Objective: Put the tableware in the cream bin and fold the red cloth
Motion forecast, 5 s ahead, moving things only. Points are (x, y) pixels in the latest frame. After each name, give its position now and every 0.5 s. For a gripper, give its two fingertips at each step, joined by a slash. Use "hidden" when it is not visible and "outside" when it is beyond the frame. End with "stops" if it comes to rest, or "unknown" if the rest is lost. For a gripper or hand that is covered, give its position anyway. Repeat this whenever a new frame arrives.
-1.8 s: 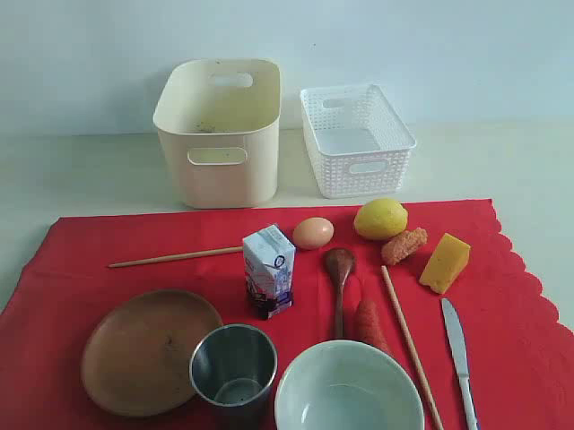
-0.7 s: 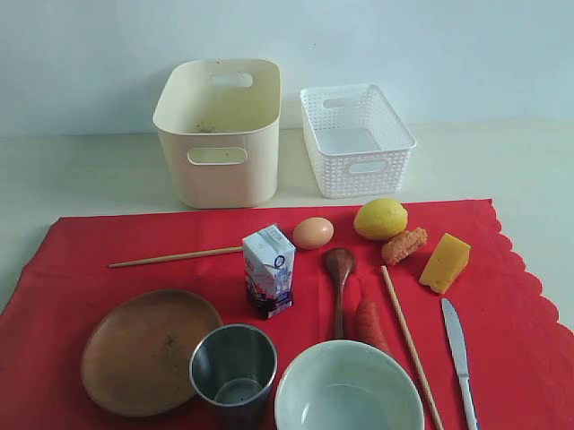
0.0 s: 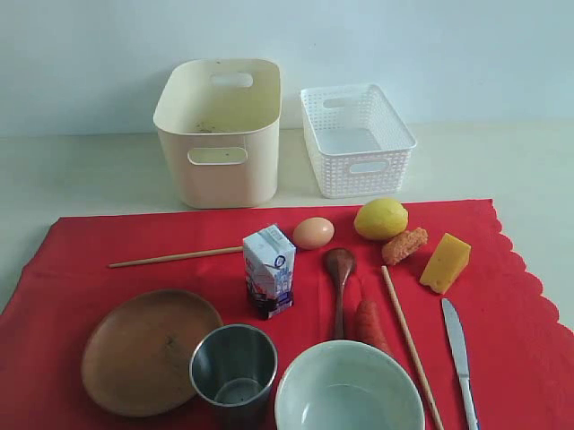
robot's right gripper: outside outside outside outside outside outside (534, 108)/(535, 108) (431, 185)/(474, 174) (396, 202)/(426, 164) (366, 238)/(383, 196) (367, 232)/(381, 201)

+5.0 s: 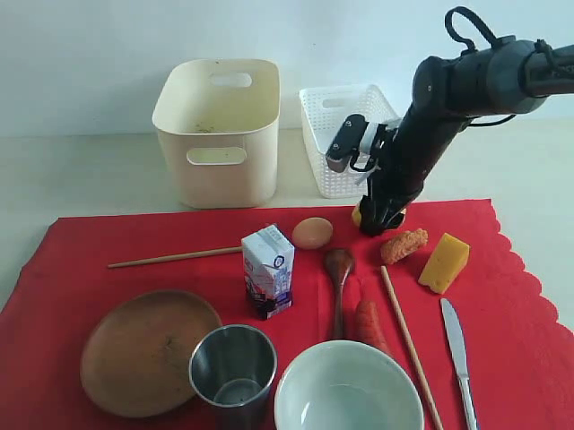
yellow lemon: (378, 214) (358, 163) (353, 72) (347, 99) (343, 121) (340, 138) (338, 155) (332, 161) (319, 163) stops
white perforated basket: (357, 142) (357, 142) (357, 142) (357, 142) (356, 142) (352, 144) (349, 145) (344, 147) (335, 147) stops
robot's right gripper: (367, 232)/(381, 201) (341, 178)/(363, 150) (326, 79)/(362, 58) (310, 77)/(346, 64) (323, 135)/(356, 125) (322, 153)/(354, 143) (316, 155)/(353, 142) (305, 155)/(344, 147) (290, 145)/(331, 148) (328, 85)/(374, 75) (359, 66)/(409, 52)

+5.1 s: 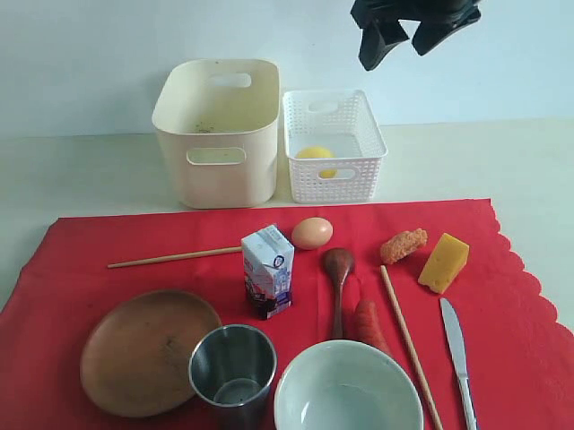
brown egg: (312, 233) (312, 233) (312, 233) (312, 233) (312, 233) (312, 233) (310, 225) (319, 136) hidden (328, 136) (329, 137)
robot's right gripper: (363, 64)/(413, 50) (379, 104)/(426, 85) (341, 177)/(365, 149) (340, 228)/(339, 192) (319, 245)/(320, 209) (315, 252)/(318, 216) (306, 253)/(311, 228) (303, 147)/(318, 123) (328, 75)/(359, 58) (311, 137)/(338, 128) (311, 146)/(338, 138)

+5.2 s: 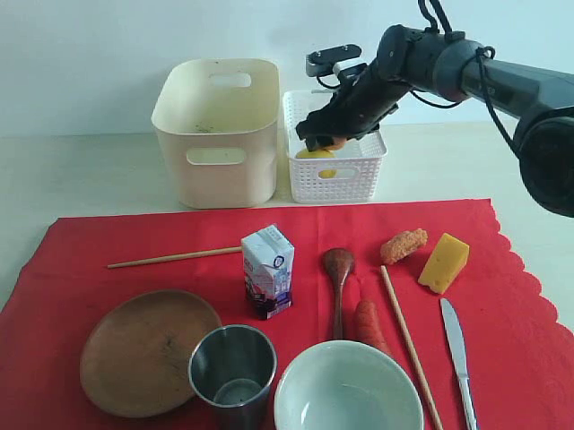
brown egg: (329, 137) (323, 144) stops
robot's right gripper: (308, 147)/(341, 137) (306, 111)/(348, 99) (323, 91)/(368, 77) (338, 73)/(383, 59) (357, 85)/(402, 68) (378, 137)/(417, 112) (383, 189)/(410, 157) (405, 256)/(400, 217) (416, 267)/(400, 228) (407, 261)/(397, 233) (400, 262)/(392, 234)

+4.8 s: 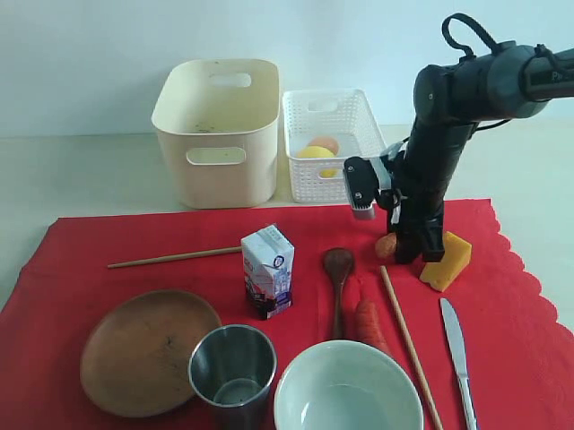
fried chicken piece: (399, 244) (399, 230) (387, 171) (360, 58) (351, 77) (347, 113) (344, 130) (346, 170) stops
robot's right gripper: (403, 262)/(394, 234) (401, 251)/(394, 222) (398, 193)/(394, 162) (337, 75)/(363, 53) (336, 87)/(365, 74) (333, 132)/(360, 119) (331, 144)/(358, 131) (326, 121)/(360, 105) (330, 92)/(367, 79) (303, 70)/(343, 68) (247, 138)/(287, 117)

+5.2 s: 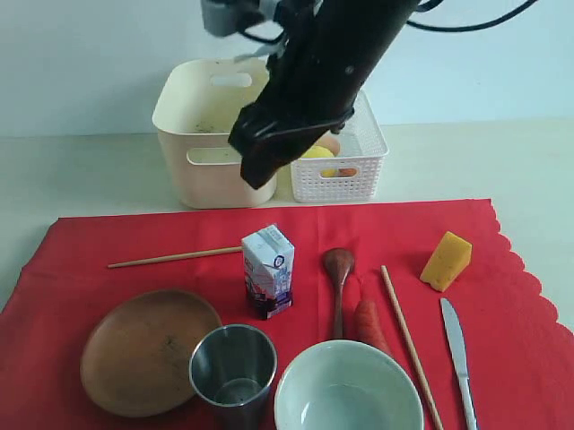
brown egg: (323, 149) hidden (323, 149) (323, 149) (323, 149) (323, 149) (323, 149) (323, 149) (320, 147) (309, 139) (301, 136)
small milk carton: (268, 271) (268, 271) (268, 271) (270, 271) (271, 257) (293, 171) (329, 80) (340, 75) (341, 111) (344, 121) (347, 131)
robot's right gripper: (248, 185)/(287, 157) (250, 255)/(288, 223) (241, 264)/(290, 227) (252, 277)/(287, 250) (252, 272)/(287, 245) (270, 175)/(305, 142) (312, 79)/(353, 49) (323, 63)/(359, 46) (321, 112)/(351, 98) (327, 115)/(356, 102) (329, 128)/(360, 114)

